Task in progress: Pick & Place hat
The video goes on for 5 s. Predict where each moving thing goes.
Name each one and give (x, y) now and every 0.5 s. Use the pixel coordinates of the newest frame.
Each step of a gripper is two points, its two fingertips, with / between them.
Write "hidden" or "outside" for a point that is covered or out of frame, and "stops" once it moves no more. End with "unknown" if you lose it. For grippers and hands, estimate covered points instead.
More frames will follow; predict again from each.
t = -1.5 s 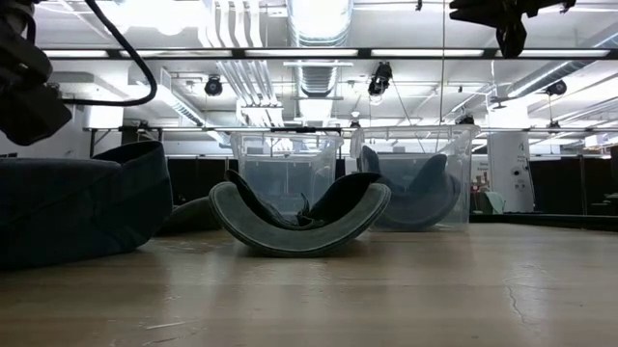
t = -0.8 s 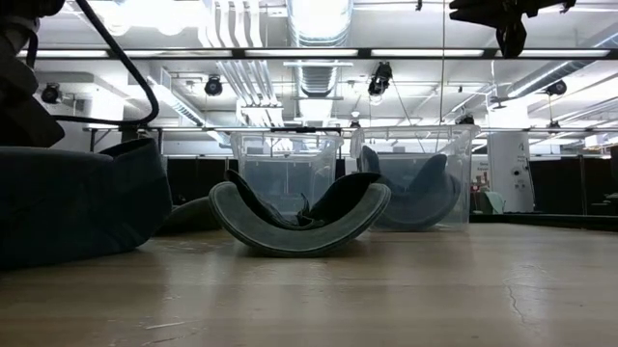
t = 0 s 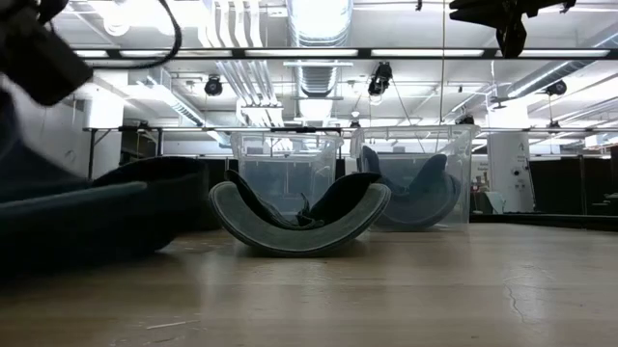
dark blue cap: (72, 200) hidden hidden hidden hidden hidden hidden (362, 26) (364, 22) (367, 19) (371, 19)
robot's left gripper: outside (6, 15)/(6, 14) outside outside outside outside outside (304, 20)/(304, 20) (310, 12)/(311, 11) stops
robot's right gripper: (451, 9)/(451, 16) (450, 10)/(450, 16) (450, 10)/(450, 17) (450, 10)/(450, 17) (450, 10)/(450, 17) (450, 10)/(450, 17) outside outside outside outside outside

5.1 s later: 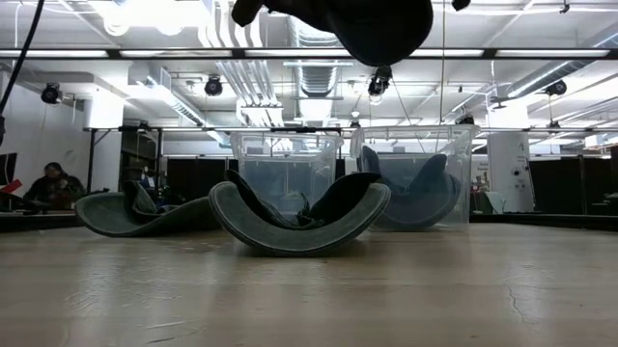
dark blue cap: (372, 19) (384, 46) (396, 75) (406, 107) (403, 130) (405, 131) (403, 135) (401, 142) (408, 151) (413, 162) (415, 164)
robot's left gripper: (307, 15)/(313, 9) (261, 22)/(268, 16) (224, 44)/(230, 40) (195, 74)/(201, 69) (198, 47)/(203, 40) (199, 47)/(203, 41) (199, 47)/(203, 40) (200, 45)/(204, 38) stops
robot's right gripper: outside (419, 54)/(419, 54) (422, 66)/(422, 66) (431, 104)/(431, 104) (429, 119)/(429, 119) (432, 119)/(432, 120) (428, 125)/(428, 126) (423, 125)/(423, 125) (419, 121)/(430, 130) (437, 108)/(446, 116) (437, 87)/(442, 92)

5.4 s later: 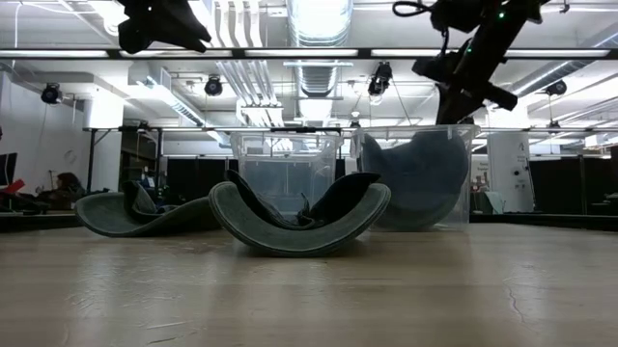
robot's left gripper: (203, 42)/(207, 34) (204, 40)/(208, 32) (204, 39)/(208, 30) (169, 77)/(177, 70) (118, 116)/(129, 113) (95, 155)/(108, 152) (105, 163)/(116, 160) (113, 157)/(135, 152) (109, 165)/(134, 160) (110, 201)/(135, 194) (124, 209)/(147, 200)
robot's right gripper: (438, 127)/(441, 128) (430, 146)/(433, 147) (437, 92)/(439, 93) (463, 36)/(464, 39) (463, 41)/(465, 44) stops

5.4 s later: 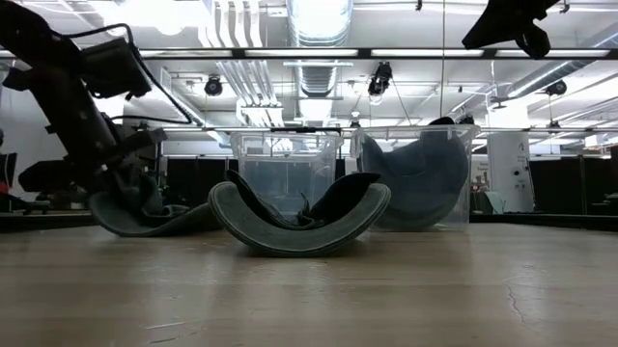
grey-green cap: (154, 210) (190, 136) (225, 62) (232, 6) (126, 21) (42, 31) (50, 19) (98, 19) (271, 65) (284, 114) (287, 136)
robot's left gripper: (136, 204)/(138, 203) (127, 135)/(127, 135) (173, 45)/(173, 45) outside outside outside outside outside (242, 49)/(242, 49) (254, 99)/(254, 99) (258, 112)/(260, 111)
robot's right gripper: (463, 45)/(465, 48) (463, 45)/(465, 48) (464, 50)/(465, 53) (464, 51)/(465, 54) (464, 51)/(465, 54) (463, 52)/(464, 55) (457, 60)/(459, 63) (455, 64)/(457, 67) (452, 61)/(454, 63) (455, 42)/(456, 45) (456, 40)/(457, 43)

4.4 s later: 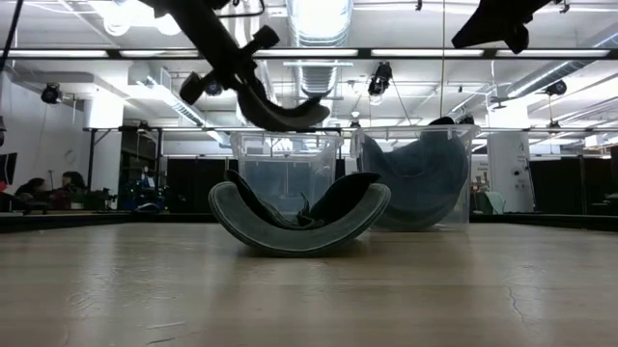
grey-green cap: (283, 109) (287, 135) (287, 141) (288, 146) (293, 146) (296, 147) (298, 147) (296, 147) (295, 153) (294, 162) (293, 178)
robot's left gripper: (254, 90)/(254, 90) (258, 110)/(259, 109) (258, 118)/(260, 117) (255, 119)/(258, 117) (259, 119)/(261, 118) (262, 120)/(265, 118) (263, 121)/(266, 119) (259, 124)/(262, 122) (259, 124)/(262, 122) (255, 127)/(267, 119) (240, 97)/(253, 90)

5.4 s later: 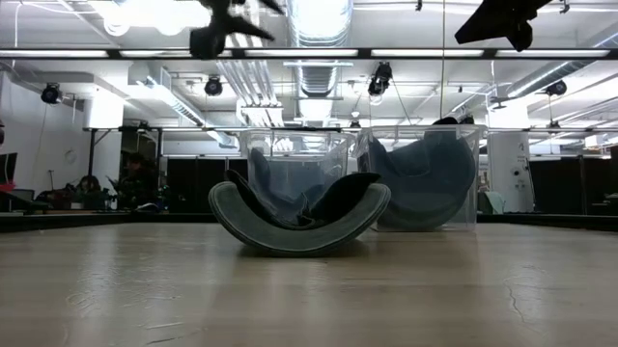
grey-green cap: (299, 216) (299, 216) (299, 216) (299, 216) (302, 216) (308, 180) (314, 120) (323, 44) hidden hidden hidden
robot's left gripper: (268, 35)/(275, 16) (218, 96)/(236, 80) (207, 161)/(230, 150) (221, 169)/(244, 158) (223, 215)/(247, 208) (253, 205)/(254, 204) (253, 151)/(253, 151) outside outside outside outside

